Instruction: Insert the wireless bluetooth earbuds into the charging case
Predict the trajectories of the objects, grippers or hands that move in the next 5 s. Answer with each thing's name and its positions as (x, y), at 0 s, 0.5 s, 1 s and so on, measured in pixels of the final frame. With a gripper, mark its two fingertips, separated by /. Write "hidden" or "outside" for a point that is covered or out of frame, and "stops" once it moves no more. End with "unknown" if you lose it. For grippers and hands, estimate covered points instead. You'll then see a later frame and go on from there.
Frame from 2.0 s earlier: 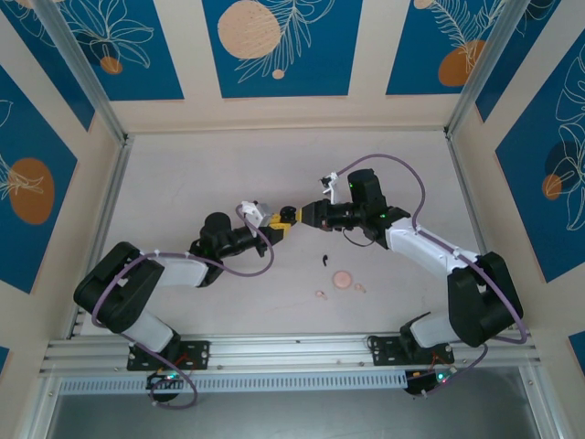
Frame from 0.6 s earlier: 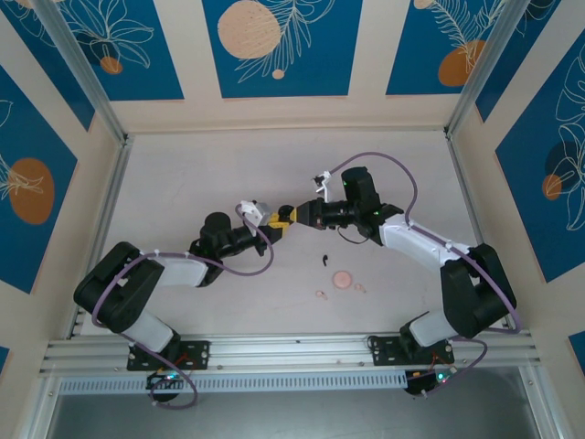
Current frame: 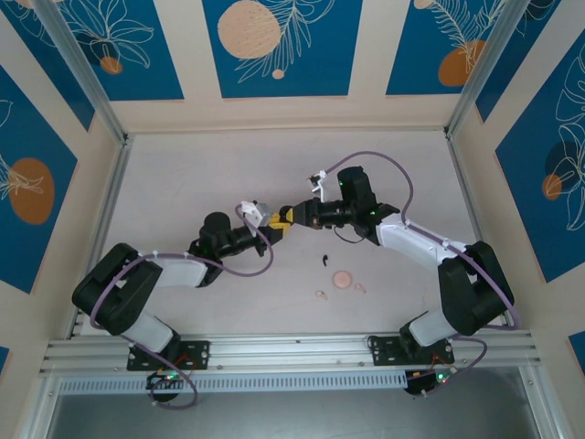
black charging case: (287, 215) (286, 218) (282, 228) (277, 240) (274, 245) stops
black earbud: (288, 217) (287, 220) (283, 230) (278, 242) (276, 246) stops
robot's left gripper: (286, 220)/(288, 224) (286, 220)/(288, 224) (279, 234)/(281, 237) (274, 245)/(276, 248) (271, 250)/(273, 254) stops
robot's right gripper: (287, 217)/(289, 217) (289, 216)/(292, 217) (317, 225)/(322, 226) (334, 252)/(344, 253) (323, 254)/(335, 254) (319, 259)/(330, 258) stops

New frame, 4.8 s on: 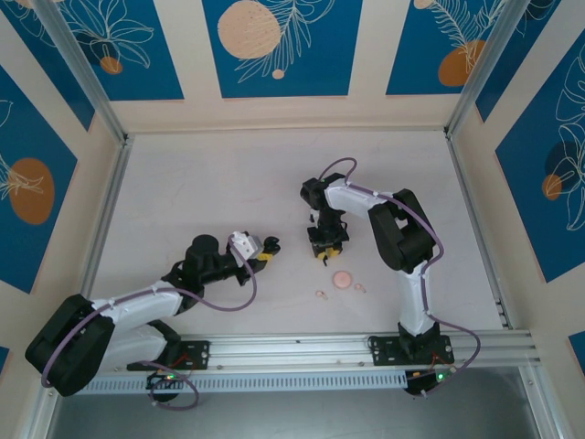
black charging case: (271, 246) (271, 246) (271, 246) (271, 246) (276, 250) (288, 251) (292, 247) (292, 242) stops
black earbud: (272, 248) (272, 248) (272, 247) (272, 248) (278, 252) (290, 252) (294, 249) (294, 244) stops
black earbud: (325, 260) (326, 260) (326, 260) (327, 262) (327, 261) (320, 249) (308, 240) (302, 237) (299, 236) stops
robot's left gripper: (268, 251)/(270, 254) (268, 251)/(270, 254) (268, 251)/(270, 254) (268, 251)/(270, 255) (273, 254)/(275, 258) (285, 255)/(287, 258) (290, 251)/(292, 254) (291, 247)/(293, 250) stops
robot's right gripper: (322, 258)/(329, 256) (322, 258)/(330, 257) (322, 258)/(330, 257) (324, 258)/(329, 257) (325, 259)/(330, 259) (320, 244)/(324, 245) (311, 233)/(314, 235) (302, 232)/(305, 234) (300, 232)/(304, 233) (299, 226)/(302, 228) (298, 226)/(301, 227)

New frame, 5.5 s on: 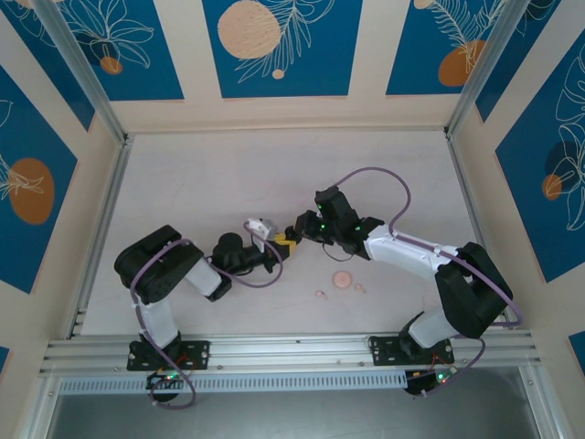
black earbud: (296, 234) (305, 236) (317, 241) (329, 257) (327, 256) (322, 258) stops
robot's left gripper: (292, 240)/(294, 242) (292, 238)/(295, 240) (287, 243)/(289, 246) (285, 244)/(287, 246) (284, 243)/(286, 245) (283, 241)/(285, 244) (283, 241)/(285, 244) (282, 242)/(284, 244) stops
robot's right gripper: (298, 225)/(301, 226) (300, 223)/(303, 224) (320, 231)/(324, 232) (331, 255)/(335, 256) (328, 251)/(332, 252) (322, 250)/(328, 251) (324, 235)/(334, 237) (320, 246)/(331, 248) (317, 253)/(327, 254) (318, 257)/(326, 258) (320, 257)/(325, 257)

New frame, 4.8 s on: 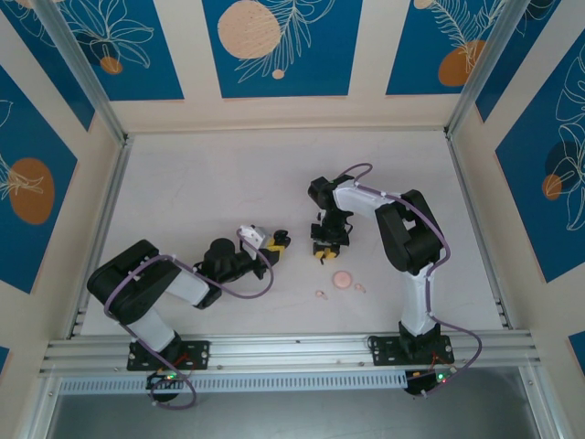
black earbud: (323, 259) (313, 251) (303, 244) (292, 236) (291, 235) (293, 235) (292, 235) (295, 237) stops
robot's right gripper: (320, 257)/(325, 258) (318, 246)/(323, 247) (300, 230)/(304, 231) (291, 225)/(295, 226) (290, 225)/(294, 226) (295, 230)/(299, 230) (293, 230)/(297, 230) (296, 232)/(299, 232) (298, 235)/(301, 235) stops

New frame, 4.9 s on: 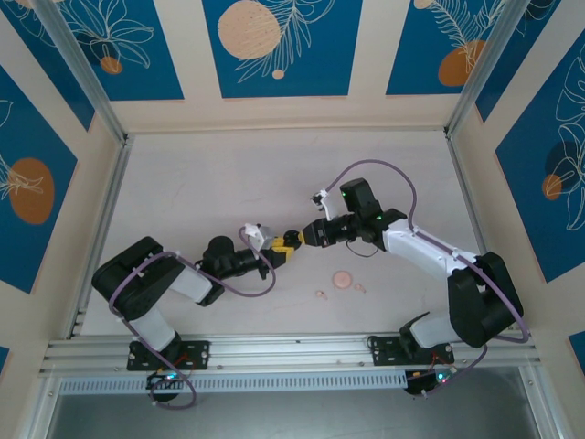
black charging case: (292, 240) (293, 241) (293, 240) (294, 240) (295, 241) (296, 241) (295, 241) (289, 239) (274, 232) (260, 235) (256, 244)
robot's left gripper: (291, 245)/(292, 248) (292, 245)/(294, 249) (292, 244)/(294, 247) (292, 243)/(294, 247) (294, 246)/(295, 250) (294, 246)/(295, 250) (294, 246)/(295, 250) (287, 242)/(289, 245) (270, 236)/(273, 236) (258, 238)/(260, 236) (254, 248)/(258, 246)
robot's right gripper: (300, 238)/(302, 237) (299, 240)/(301, 239) (298, 242)/(302, 240) (301, 235)/(309, 229) (315, 250)/(319, 226) (306, 256)/(305, 232) (302, 253)/(299, 236) (319, 238)/(327, 231) (332, 263)/(352, 265) (331, 276)/(353, 277) (329, 272)/(352, 273)

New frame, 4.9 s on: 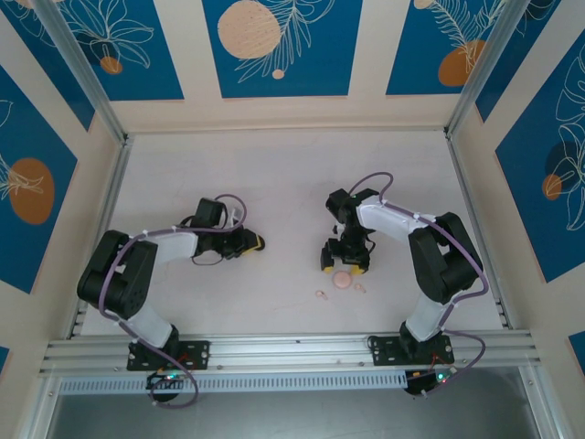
pink charging case: (342, 279) (342, 279) (342, 279) (342, 279) (341, 277) (340, 275) hidden (270, 223) (263, 228) (257, 231) (261, 228)
robot's left gripper: (255, 246)/(259, 244) (246, 252)/(254, 248) (227, 243)/(244, 237) (207, 244)/(227, 239) (206, 247)/(226, 241) (225, 243)/(240, 241) (235, 228)/(247, 236) (245, 227)/(256, 241) (256, 231)/(266, 245) (259, 228)/(265, 236) (262, 230)/(264, 233)
robot's right gripper: (329, 272)/(351, 273) (330, 273)/(353, 274) (332, 275)/(356, 276) (331, 279)/(353, 280) (334, 284)/(349, 284) (322, 254)/(336, 254) (282, 227)/(293, 225) (269, 227)/(278, 226) (258, 232)/(266, 231) (254, 232)/(262, 232) (263, 228)/(275, 224)

